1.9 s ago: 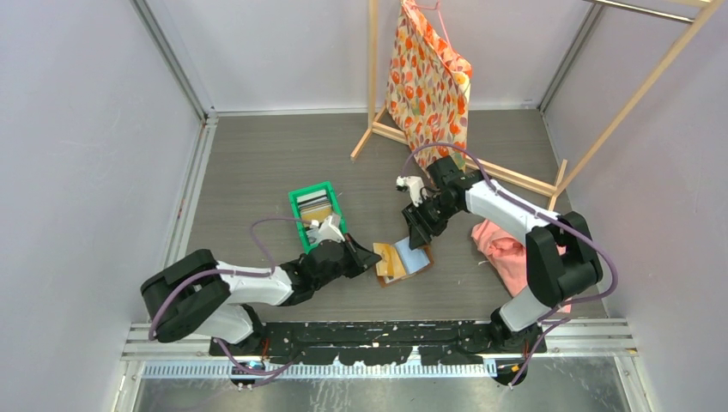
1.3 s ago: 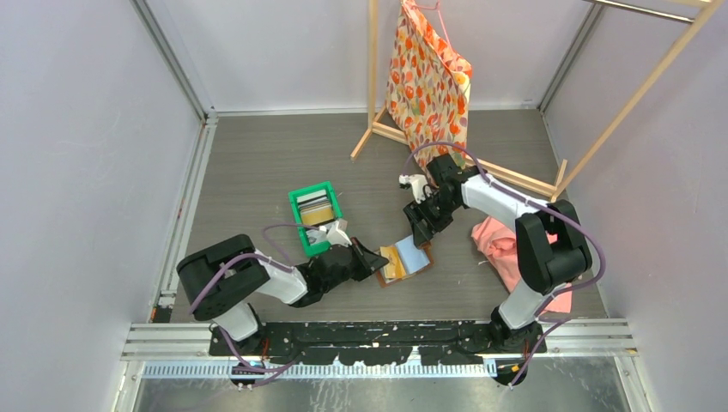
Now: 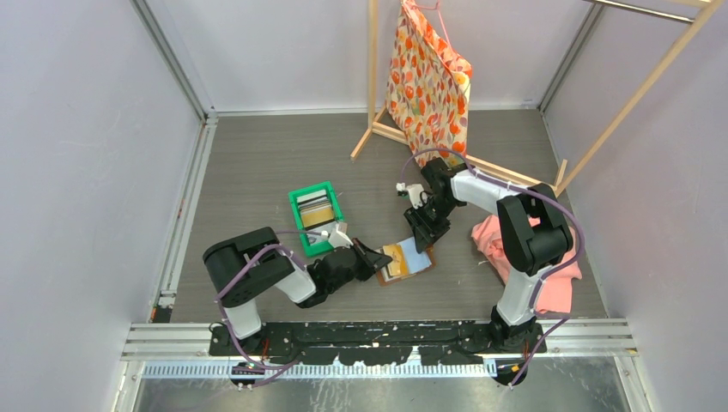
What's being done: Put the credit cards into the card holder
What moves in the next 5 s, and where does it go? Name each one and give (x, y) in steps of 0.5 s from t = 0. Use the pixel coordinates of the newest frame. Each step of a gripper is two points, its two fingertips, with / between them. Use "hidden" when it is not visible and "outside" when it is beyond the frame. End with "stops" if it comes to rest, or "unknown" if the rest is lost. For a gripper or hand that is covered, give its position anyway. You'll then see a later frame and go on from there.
brown card holder with clear sleeves: (406, 261) (406, 261) (406, 261) (406, 261) (406, 261) (406, 261) (406, 261) (405, 262) (398, 263) (391, 264) (384, 268)
robot's left gripper: (390, 257)/(391, 257) (393, 255)/(394, 255) (391, 257)/(392, 257) (394, 257)/(394, 257) (395, 254)/(395, 254) (397, 254)/(398, 254) (401, 256)/(405, 252) (400, 258)/(409, 253) (396, 260)/(409, 255) (390, 261)/(406, 261) (384, 264)/(404, 266)

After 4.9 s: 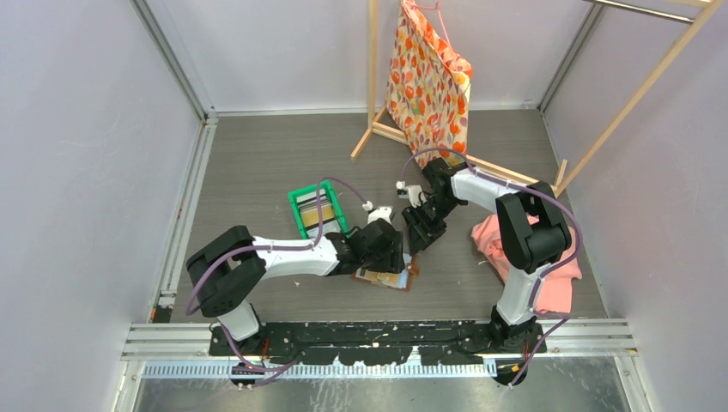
gold credit card: (390, 269) (389, 271) (390, 272) (394, 272) (403, 273) stops
robot's right gripper: (412, 253)/(421, 249) (404, 252)/(408, 251) (398, 261)/(400, 261) (401, 263)/(402, 263) (400, 261)/(402, 261) (411, 248)/(414, 246) (419, 269)/(419, 258) (406, 273)/(405, 264) (418, 274)/(417, 268) (421, 272)/(420, 263) (413, 250)/(415, 242)

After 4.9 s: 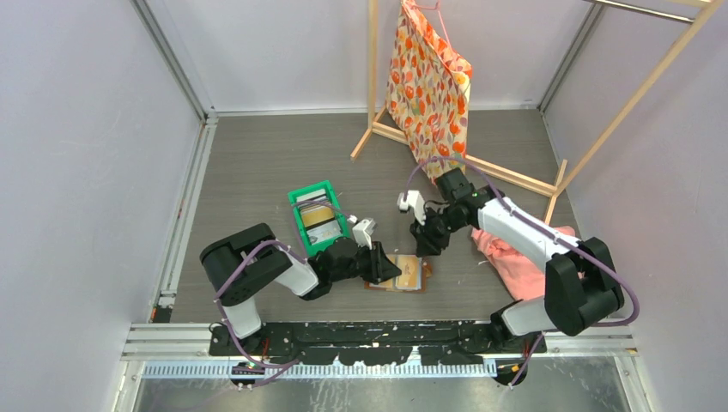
robot's left gripper: (397, 269)/(401, 270) (399, 266)/(403, 266) (397, 259)/(404, 259) (393, 261)/(398, 262) (384, 256)/(393, 260) (368, 261)/(390, 271) (393, 275)/(415, 283) (395, 273)/(418, 280) (401, 273)/(425, 280) (400, 274)/(420, 279) (390, 273)/(406, 276)
robot's right gripper: (417, 255)/(419, 246) (407, 251)/(412, 250) (412, 256)/(420, 258) (409, 257)/(414, 260) (409, 269)/(412, 269) (434, 238)/(438, 235) (442, 241)/(447, 238) stops

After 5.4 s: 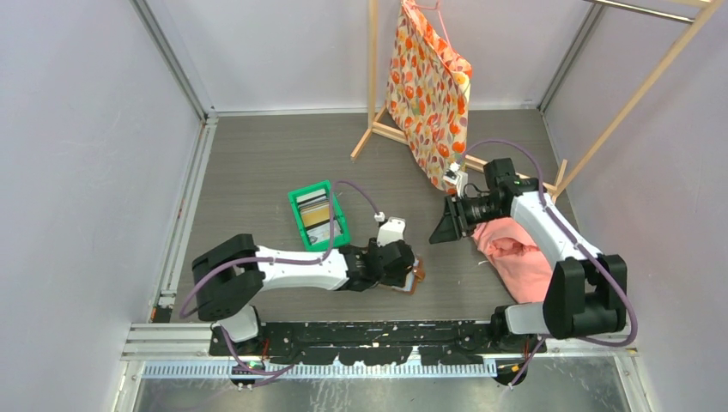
gold credit card: hidden (400, 272) (401, 269) (407, 260) (408, 259) (408, 259) (408, 259) (407, 258) (404, 259) (399, 263) (395, 268)
robot's left gripper: (387, 270)/(404, 274) (377, 266)/(389, 271) (358, 255)/(371, 264) (361, 257)/(375, 266) (388, 262)/(392, 263) (395, 262)/(398, 261) (395, 260)/(398, 260) (395, 261)/(398, 260) (395, 261)/(398, 260) (387, 262)/(395, 260) (383, 261)/(395, 258)
robot's right gripper: (430, 241)/(433, 239) (408, 262)/(413, 256) (421, 277)/(426, 263) (428, 249)/(430, 246) (411, 249)/(417, 242) (411, 257)/(417, 253) (414, 258)/(420, 254) (412, 261)/(417, 259) (408, 260)/(411, 259) (405, 260)/(408, 259) (400, 260)/(403, 260)

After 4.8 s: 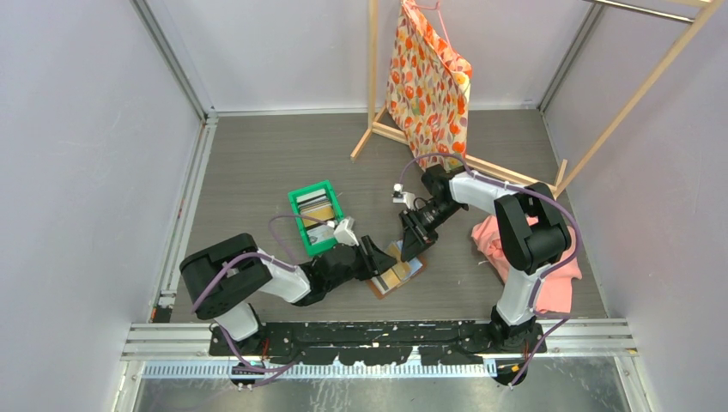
robot's left gripper: (384, 261)/(395, 258) (381, 261)/(394, 257) (381, 262)/(392, 258) (378, 263)/(387, 259) (360, 265)/(368, 262) (369, 262)/(378, 261) (334, 212)/(359, 220) (310, 212)/(324, 236) (308, 197)/(318, 211) (314, 202)/(322, 214) (314, 208)/(321, 221)
robot's right gripper: (402, 260)/(405, 260) (397, 265)/(400, 266) (397, 265)/(399, 265) (401, 262)/(404, 261) (403, 260)/(405, 259) (406, 258)/(406, 258) (413, 254)/(417, 253) (416, 232)/(421, 226) stops

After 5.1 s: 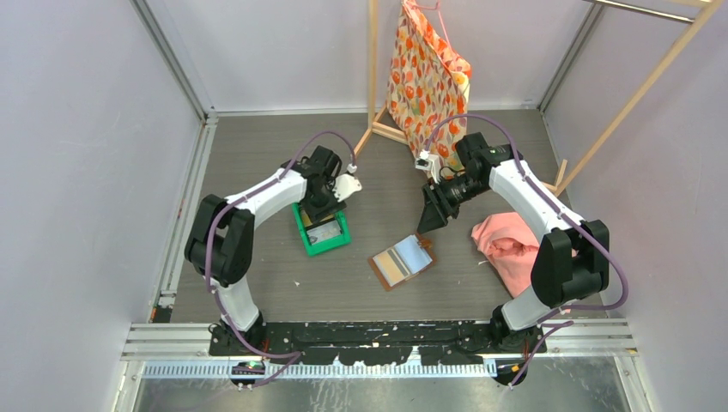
gold credit card with black stripe: (317, 214) (317, 214) (317, 213) hidden hidden hidden (288, 183) (304, 191) (335, 205) (366, 227) (375, 249)
robot's left gripper: (313, 209)/(320, 221) (313, 210)/(316, 217) (315, 211)/(315, 212) (315, 209)/(315, 210) (314, 206)/(314, 206) (312, 202)/(312, 203) (301, 195)/(302, 195) (294, 194)/(294, 194) (320, 200)/(321, 199) (358, 230)/(358, 230) (368, 257)/(368, 257)

